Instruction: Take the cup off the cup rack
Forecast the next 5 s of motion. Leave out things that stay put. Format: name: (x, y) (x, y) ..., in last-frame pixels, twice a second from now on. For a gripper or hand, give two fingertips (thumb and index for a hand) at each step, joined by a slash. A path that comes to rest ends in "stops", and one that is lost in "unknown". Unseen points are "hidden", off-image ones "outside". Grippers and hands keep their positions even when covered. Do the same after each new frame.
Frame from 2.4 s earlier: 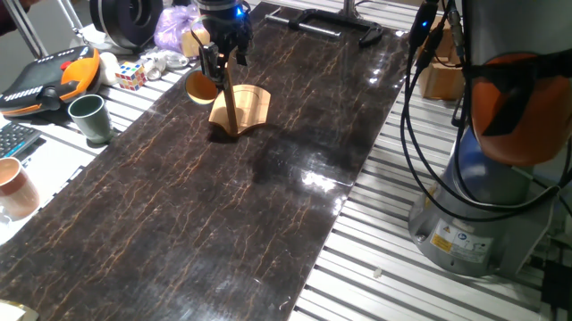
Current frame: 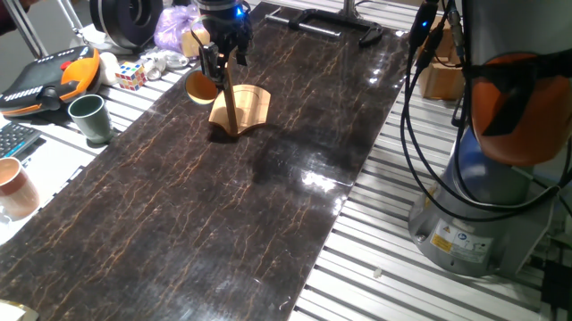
gripper: (220, 88)/(242, 65) (221, 87)/(240, 70) (226, 84)/(235, 78) (227, 83)/(227, 83) (218, 87)/(218, 87) (212, 91)/(212, 91) (211, 92)/(211, 92) (208, 97)/(208, 97) (204, 100)/(204, 100) stops

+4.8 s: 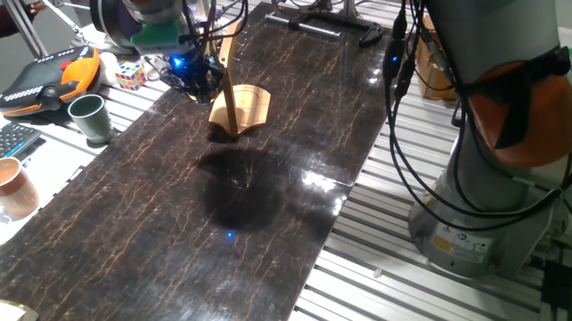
human hand: (38, 4)/(44, 7) (38, 3)/(44, 5) outside outside (43, 2)/(49, 5) (38, 4)/(31, 17) (39, 5)/(32, 18) (40, 5)/(32, 19) (41, 7)/(34, 20) (43, 9)/(36, 23) (44, 10)/(38, 25)
gripper: (203, 100)/(203, 100) (203, 100)/(203, 100) (203, 99)/(203, 99) (203, 100)/(203, 100) (190, 105)/(190, 105) (181, 104)/(181, 104) (178, 97)/(178, 97) (169, 94)/(186, 94) (174, 88)/(188, 89) (176, 90)/(190, 91) (177, 91)/(190, 92)

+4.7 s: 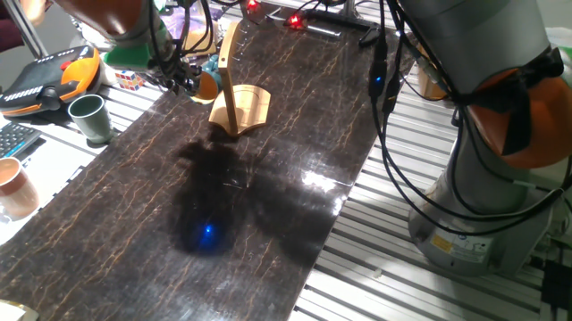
blue and orange cup: (205, 83) (205, 83) (205, 83) (205, 83) (205, 83) (207, 81) (207, 80) (207, 78) (206, 77) (202, 77) (191, 85)
gripper: (176, 91)/(189, 92) (179, 91)/(190, 91) (180, 91)/(191, 91) (180, 89)/(190, 90) (182, 88)/(190, 88) (185, 88)/(186, 88) (185, 88)/(186, 88) (184, 85)/(185, 85) (184, 84)/(185, 84) (180, 84)/(181, 84) (167, 91)/(168, 91)

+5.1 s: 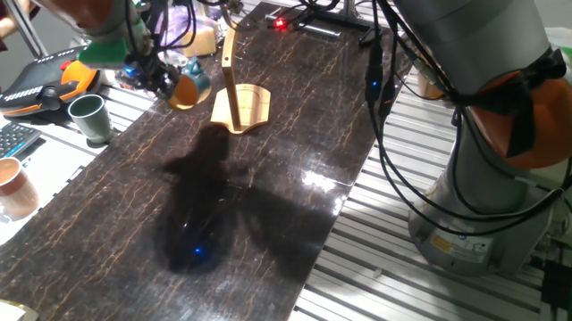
blue and orange cup: (189, 86) (180, 109) (176, 132) (176, 149) (176, 157) (175, 163) (174, 168) (173, 171) (173, 171) (170, 171) (168, 171)
human hand: (32, 4)/(27, 17) (21, 16)/(14, 31) (28, 8)/(36, 22) (32, 6)/(45, 22) (33, 6)/(46, 25) (34, 7)/(46, 27) (34, 8)/(46, 28) (34, 8)/(46, 29) (34, 8)/(46, 28) (33, 6)/(46, 25) (33, 5)/(46, 22)
gripper: (164, 94)/(165, 94) (155, 115)/(156, 115) (149, 138)/(150, 138) (149, 158)/(150, 158) (149, 162)/(150, 162) (148, 165)/(149, 165) (148, 167)/(149, 167) (148, 168)/(149, 168) (147, 168)/(150, 168) (147, 168)/(150, 168) (143, 163)/(152, 165)

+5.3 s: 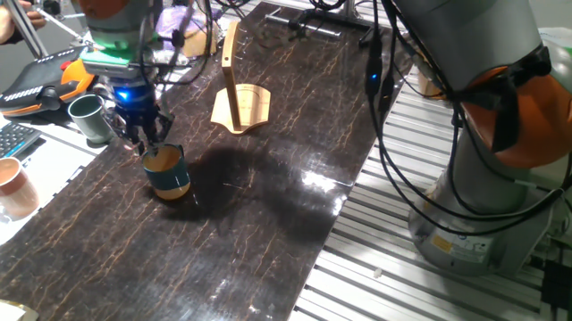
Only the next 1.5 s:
gripper: (142, 153)/(151, 154) (149, 139)/(156, 139) (167, 106)/(167, 106) (183, 82)/(183, 82)

